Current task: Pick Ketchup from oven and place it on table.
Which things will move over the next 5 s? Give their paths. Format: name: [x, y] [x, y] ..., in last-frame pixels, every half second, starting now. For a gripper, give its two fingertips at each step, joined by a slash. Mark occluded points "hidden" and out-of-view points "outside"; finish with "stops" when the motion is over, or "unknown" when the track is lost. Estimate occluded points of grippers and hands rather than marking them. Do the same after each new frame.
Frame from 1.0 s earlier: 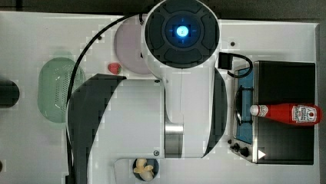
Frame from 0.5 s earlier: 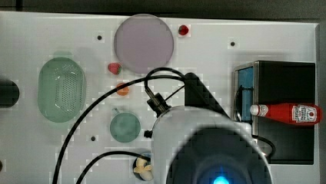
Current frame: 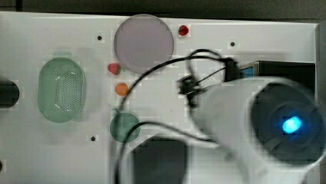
red ketchup bottle: hidden [287, 113] [287, 113] [287, 113] [288, 111] [290, 107] [270, 98] hidden hidden hidden hidden
gripper: [206, 124]/[188, 92] [273, 134]/[271, 102] [305, 135]/[307, 106] [300, 128]/[303, 100] [293, 128]/[295, 103] [293, 118]/[294, 100] [279, 112]/[276, 89] [187, 82]/[174, 65] [180, 100]/[169, 87] [185, 107]/[175, 94] [176, 102]/[163, 85]

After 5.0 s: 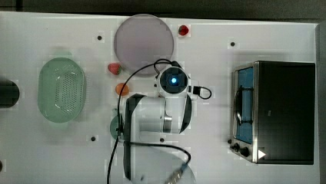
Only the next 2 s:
gripper: [176, 100]/[163, 83] [188, 70]/[169, 44] [203, 86]/[179, 51] [194, 100]/[173, 70] [192, 97]/[172, 66]

